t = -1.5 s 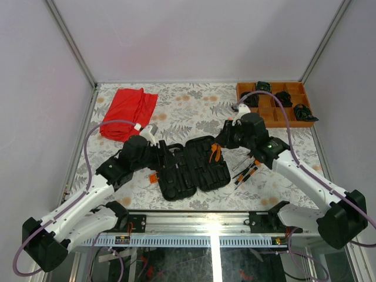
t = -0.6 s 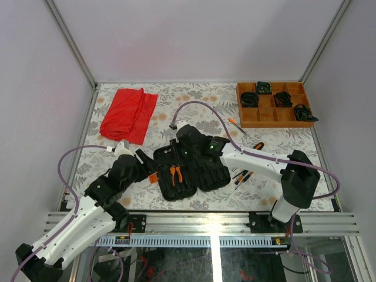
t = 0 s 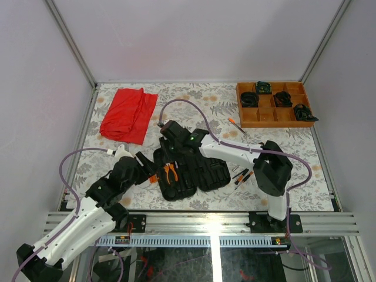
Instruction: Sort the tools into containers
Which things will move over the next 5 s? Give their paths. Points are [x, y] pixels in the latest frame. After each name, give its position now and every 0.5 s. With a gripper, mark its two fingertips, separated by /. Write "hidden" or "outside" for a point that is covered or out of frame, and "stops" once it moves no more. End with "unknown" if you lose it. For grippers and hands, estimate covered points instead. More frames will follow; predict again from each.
robot's left gripper: [148, 172]/[158, 166] [148, 171]/[158, 165] [148, 172]/[157, 166] [148, 175]/[158, 169] [151, 177]/[161, 172] [156, 171]/[163, 167] [158, 166]/[164, 163] [156, 165]/[162, 163] [155, 172]/[161, 169] [157, 172]/[161, 170] [158, 171]/[161, 170]
robot's right gripper: [165, 160]/[168, 159] [161, 159]/[164, 158] [163, 160]/[168, 158] [164, 157]/[172, 154] [182, 163]/[189, 160] [192, 172]/[197, 170] [191, 175]/[197, 173] [185, 163]/[191, 161] [166, 163]/[171, 161] stops

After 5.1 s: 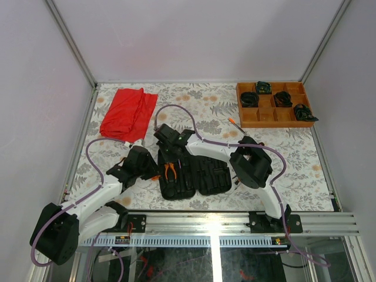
robot's left gripper: [159, 171]/[161, 170] [159, 171]/[161, 170] [159, 171]/[161, 170] [157, 170]/[163, 168] [158, 172]/[166, 170] [161, 172]/[167, 170] [163, 170]/[167, 169] [164, 170]/[168, 168] [164, 169]/[168, 168] [162, 171]/[166, 169] [155, 170]/[160, 168]
robot's right gripper: [167, 162]/[168, 161] [167, 163]/[167, 163] [167, 164]/[167, 164] [170, 168]/[172, 167] [178, 171]/[180, 170] [176, 175]/[178, 174] [178, 174]/[179, 174] [179, 175]/[180, 175] [179, 174]/[179, 174] [179, 161]/[186, 158] [230, 154]/[243, 154]

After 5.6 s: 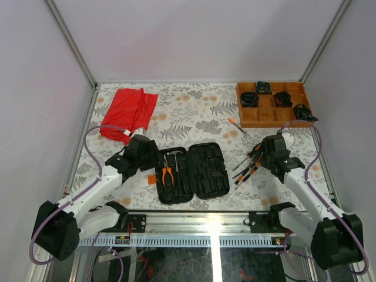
large black and orange screwdriver: [250, 155] [250, 155] [250, 155] [250, 154] [250, 152] [249, 143] [231, 148] [211, 154] [203, 161] [200, 156] [199, 150]
robot's left gripper: [153, 163]/[163, 159] [154, 157]/[164, 154] [154, 158]/[165, 155] [154, 158]/[165, 156] [155, 158]/[165, 156] [155, 158]/[166, 156] [156, 159]/[166, 156] [157, 160]/[167, 158] [157, 160]/[167, 158] [164, 160]/[175, 159] [190, 165]/[200, 168]
robot's right gripper: [257, 157]/[270, 164] [252, 149]/[264, 155] [251, 143]/[262, 148] [251, 145]/[261, 149] [252, 144]/[258, 146] [253, 129]/[258, 132] [240, 131]/[246, 132] [206, 139]/[212, 138] [195, 149]/[201, 148] [196, 142]/[202, 141] [195, 137]/[200, 137]

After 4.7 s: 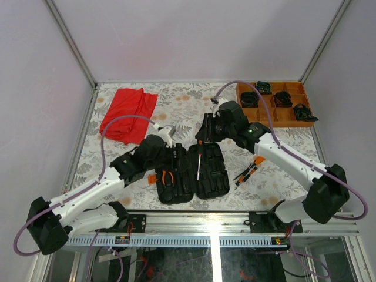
large black and orange screwdriver: [200, 149] [198, 151] [195, 149] [186, 143] [184, 149] [187, 159] [186, 162] [191, 168] [206, 164] [214, 164] [219, 166]
robot's left gripper: [179, 162]/[190, 163] [197, 166]/[201, 168] [200, 166]/[200, 166] [187, 153]/[187, 153] [180, 147]/[181, 147] [177, 145]/[177, 146] [181, 148]/[181, 149] [185, 152]/[184, 153] [185, 149]/[182, 161] [180, 145]/[186, 165] [163, 129]/[184, 140]
robot's right gripper: [197, 136]/[202, 136] [195, 138]/[200, 138] [198, 137]/[203, 137] [219, 138]/[230, 134] [214, 149]/[224, 141] [200, 162]/[208, 154] [186, 173]/[193, 165] [185, 168]/[188, 165] [197, 165]/[201, 162] [215, 161]/[219, 160] [214, 165]/[219, 164]

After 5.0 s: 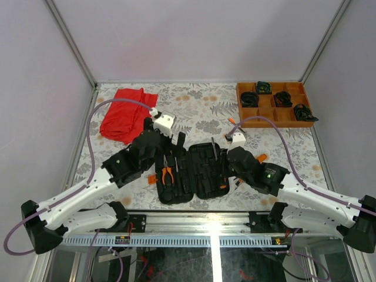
large black and orange screwdriver: [219, 166] [213, 169] [206, 173] [201, 175] [200, 175] [200, 176] stops
robot's left gripper: [161, 129]/[183, 139] [150, 147]/[170, 144] [144, 155]/[165, 150] [146, 155]/[167, 152] stops
robot's right gripper: [214, 165]/[218, 164] [208, 167]/[212, 166] [201, 173]/[206, 173] [196, 174]/[200, 173] [197, 174]/[201, 174] [196, 175]/[203, 174] [198, 170]/[203, 169] [199, 175]/[202, 174] [199, 177]/[201, 177] stops

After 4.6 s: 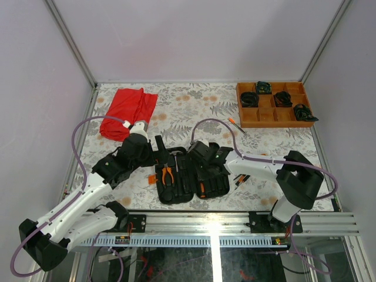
robot's left gripper: [148, 156]/[168, 154] [150, 159]/[169, 156] [148, 164]/[162, 159] [144, 165]/[155, 160] [154, 162]/[159, 160] [157, 166]/[163, 164] [158, 170]/[163, 168] stops

